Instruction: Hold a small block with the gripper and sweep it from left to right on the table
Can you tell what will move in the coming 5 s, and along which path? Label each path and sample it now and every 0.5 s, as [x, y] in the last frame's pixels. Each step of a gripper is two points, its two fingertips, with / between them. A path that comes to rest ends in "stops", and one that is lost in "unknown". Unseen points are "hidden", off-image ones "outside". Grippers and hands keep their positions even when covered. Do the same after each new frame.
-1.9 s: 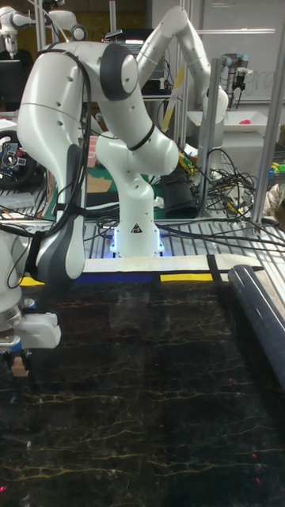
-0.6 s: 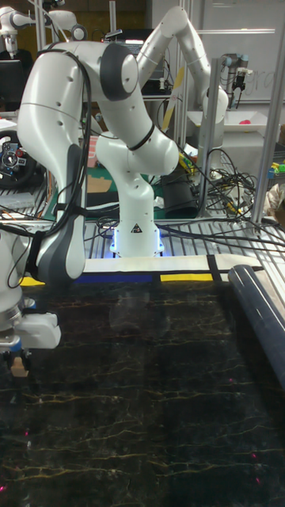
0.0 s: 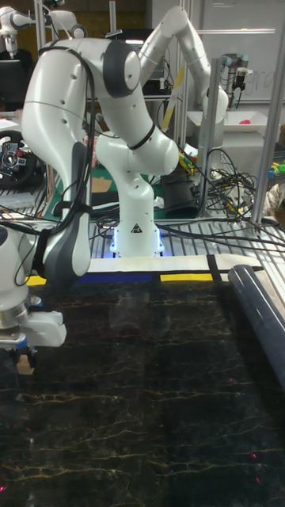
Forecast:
small wooden block: [25, 365] [28, 363] [30, 360] [33, 358] [33, 358] [34, 359] [37, 360] [46, 360] [55, 359] [56, 359] [51, 361]
gripper: [16, 366]/[33, 366] [19, 363]/[36, 363] [21, 361]/[38, 361] [24, 358]/[41, 359] [25, 359]/[41, 359] [25, 360]/[42, 359] [28, 361]/[45, 360] [37, 360]/[54, 360] [46, 359]/[63, 359] [47, 360]/[64, 360] [42, 362]/[59, 361]

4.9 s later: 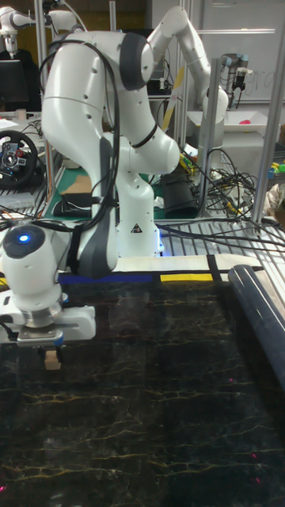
small wooden block: [53, 360] [47, 363] [41, 365] [51, 364] [71, 360] [79, 358] [87, 356] [90, 356] [89, 356] [89, 357] [93, 358]
gripper: [44, 361]/[61, 360] [38, 364]/[55, 363] [32, 366]/[49, 365] [42, 364]/[59, 364] [62, 361]/[79, 361] [71, 359]/[87, 359] [78, 357]/[95, 357] [81, 356]/[98, 356] [80, 357]/[97, 357] [80, 357]/[97, 357] [84, 358]/[101, 358]

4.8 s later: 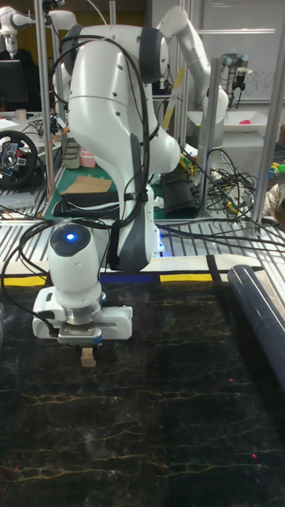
small wooden block: [88, 357] [99, 358] [110, 359] [122, 360] [111, 363] [107, 364] [104, 365] [112, 363] [123, 360] [133, 356] [138, 352]
gripper: [79, 358]/[96, 358] [91, 358]/[107, 358] [102, 359]/[118, 359] [113, 360]/[130, 360] [103, 364]/[119, 363] [99, 365]/[115, 364] [96, 366]/[112, 365] [104, 363]/[120, 363] [115, 360]/[131, 360] [124, 357]/[141, 357] [130, 353]/[146, 353]

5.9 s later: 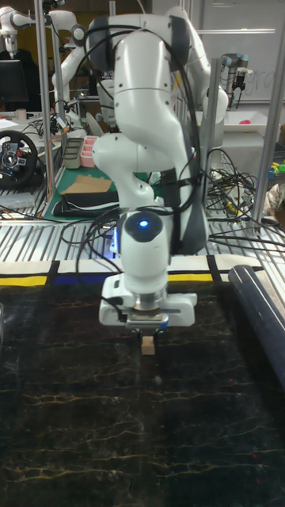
small wooden block: [148, 345] [143, 348] [139, 351] [134, 353] [140, 354] [147, 354] [155, 354] [164, 353] [155, 356] [146, 358] [144, 358]
gripper: [140, 346]/[156, 346] [135, 349]/[152, 348] [131, 351]/[147, 351] [126, 354]/[142, 353] [132, 354]/[148, 354] [139, 355]/[155, 354] [147, 355]/[163, 354] [156, 354]/[172, 354] [147, 356]/[163, 356] [138, 359]/[155, 358] [136, 359]/[153, 358]

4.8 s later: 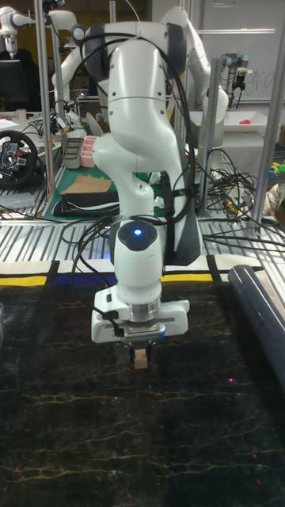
small wooden block: [141, 359] [150, 357] [161, 355] [174, 352] [188, 349] [190, 350] [190, 351] [189, 352] [186, 353] [182, 355] [174, 356]
gripper: [133, 360]/[149, 359] [142, 358]/[158, 357] [153, 355]/[169, 354] [166, 352]/[183, 352] [180, 349]/[196, 349] [182, 350]/[199, 350] [182, 351]/[198, 351] [181, 352]/[198, 352] [178, 353]/[195, 353] [174, 355]/[190, 355] [166, 357]/[183, 356]

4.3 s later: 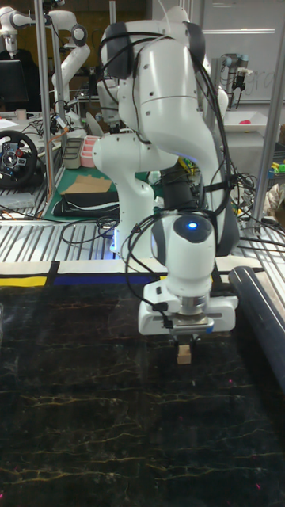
small wooden block: [184, 354] [177, 356] [170, 357] [168, 353] [166, 347] [165, 341] [166, 346] stops
gripper: [176, 355]/[193, 354] [169, 356]/[186, 356] [162, 358]/[179, 357] [160, 354]/[176, 353] [158, 348]/[175, 347] [157, 342]/[174, 341] [158, 347]/[175, 346] [159, 350]/[176, 349] [159, 349]/[176, 348] stops

